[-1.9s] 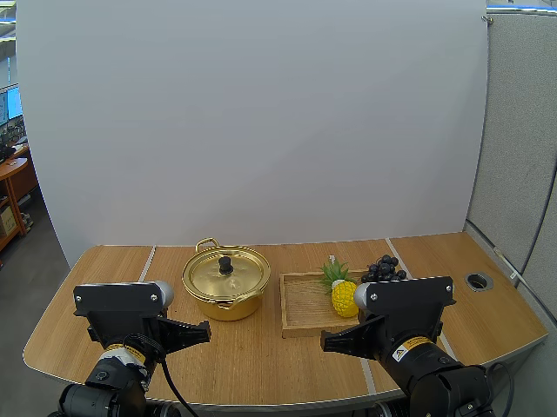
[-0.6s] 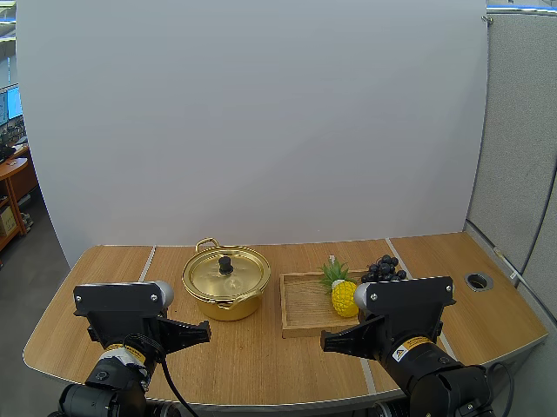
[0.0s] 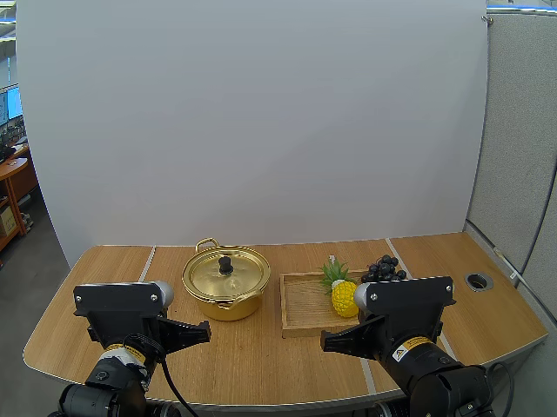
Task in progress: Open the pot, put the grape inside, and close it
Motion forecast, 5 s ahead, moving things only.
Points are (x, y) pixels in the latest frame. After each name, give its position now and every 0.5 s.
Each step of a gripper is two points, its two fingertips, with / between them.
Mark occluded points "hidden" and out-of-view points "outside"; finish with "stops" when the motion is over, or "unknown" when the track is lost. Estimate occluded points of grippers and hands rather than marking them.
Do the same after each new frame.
robot's left gripper: (163, 301)/(163, 301) (163, 301)/(163, 301) (163, 301)/(163, 301) (155, 275)/(155, 275) (128, 212)/(128, 212) (122, 217)/(122, 217) (140, 223)/(140, 223) (164, 221)/(164, 221) (181, 230)/(184, 231) (166, 223)/(203, 238) (168, 221)/(205, 238)
robot's right gripper: (368, 314)/(368, 314) (368, 314)/(368, 314) (371, 313)/(371, 313) (379, 267)/(379, 267) (390, 236)/(390, 236) (396, 244)/(396, 244) (388, 246)/(388, 246) (371, 267)/(371, 267) (377, 270)/(377, 270) (379, 270)/(384, 270) (354, 244)/(403, 246)

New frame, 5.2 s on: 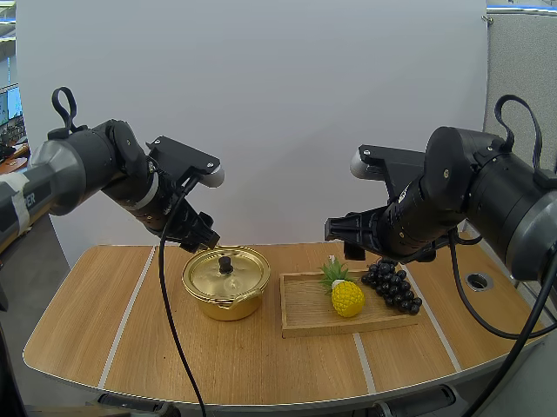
gold pot lid with black knob: (226, 273) (226, 273) (226, 273) (226, 273) (226, 273) (226, 272) (224, 259) (218, 202) (206, 125) (191, 57) (182, 21)
robot's left gripper: (174, 218)/(209, 237) (189, 224)/(218, 243) (224, 226)/(246, 245) (221, 244)/(242, 262) (221, 253)/(242, 271) (221, 256)/(241, 273) (226, 253)/(234, 259) (221, 201)/(230, 208) (199, 107)/(211, 115) (183, 4)/(198, 10) outside
robot's right gripper: (352, 249)/(401, 253) (351, 270)/(401, 274) stops

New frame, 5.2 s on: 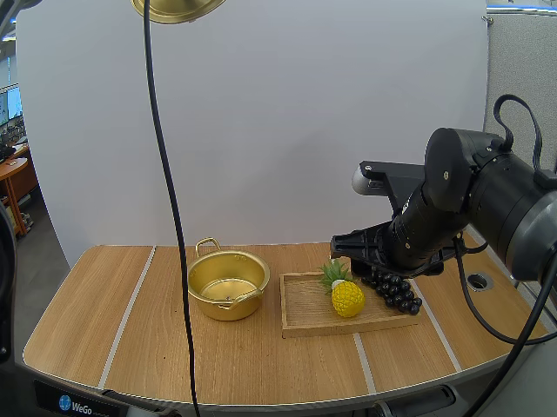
robot's right gripper: (359, 270)/(409, 272) (367, 269)/(415, 269) (383, 245)/(427, 245) (387, 259)/(426, 259) (386, 265)/(422, 263) (383, 276)/(418, 274) (381, 289)/(415, 287) (380, 292)/(413, 290) (379, 290)/(413, 288) (379, 290)/(413, 288) (387, 290)/(409, 289)

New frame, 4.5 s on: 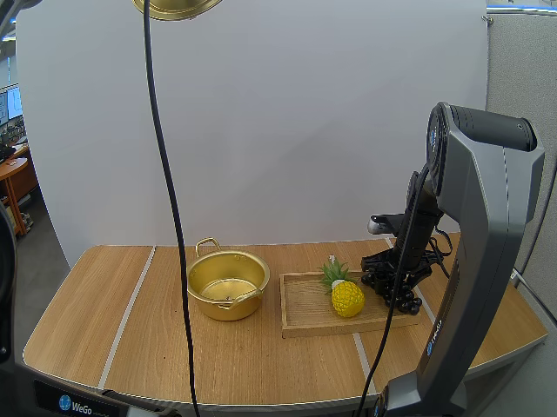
bunch of dark grapes: (391, 285) (389, 281) (390, 269) (397, 225) (389, 196) (351, 192) (311, 203) (275, 217) (240, 232) (227, 251) (228, 272)
robot's right gripper: (379, 290)/(413, 288) (387, 290)/(409, 289) (387, 270)/(406, 269) (395, 225)/(416, 224) (387, 187)/(410, 188) (353, 185)/(374, 187) (288, 213)/(307, 211) (249, 228)/(268, 223) (221, 237)/(238, 232) (220, 253)/(236, 248) (224, 277)/(239, 272)

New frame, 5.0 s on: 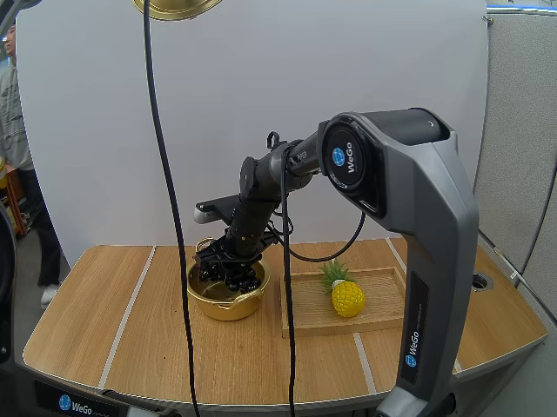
robot's right gripper: (224, 277)/(239, 272) (226, 290)/(241, 285) (225, 290)/(240, 285) (217, 296)/(246, 286) (212, 262)/(244, 251) (214, 191)/(253, 179) (245, 160)/(289, 144) (288, 142)/(338, 123) (322, 182)/(374, 160) (344, 205)/(345, 204) (314, 254)/(314, 254)

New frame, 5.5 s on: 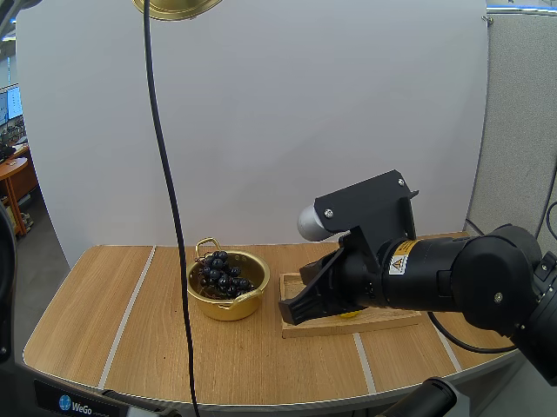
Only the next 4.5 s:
gold pot lid with black knob: (178, 4) (178, 4) (179, 7) (191, 31) (199, 118) (212, 196) (222, 241) (225, 258) (225, 263) (226, 269)
robot's left gripper: outside outside outside (184, 0)/(199, 6) (198, 88)/(210, 95) (217, 186)/(227, 193) (224, 226)/(232, 232) (234, 246)/(241, 252) (230, 250)/(237, 256) (230, 250)/(237, 256)
robot's right gripper: (311, 272)/(311, 272) (308, 273)/(308, 273) (318, 278)/(318, 278) (319, 282)/(319, 282) stops

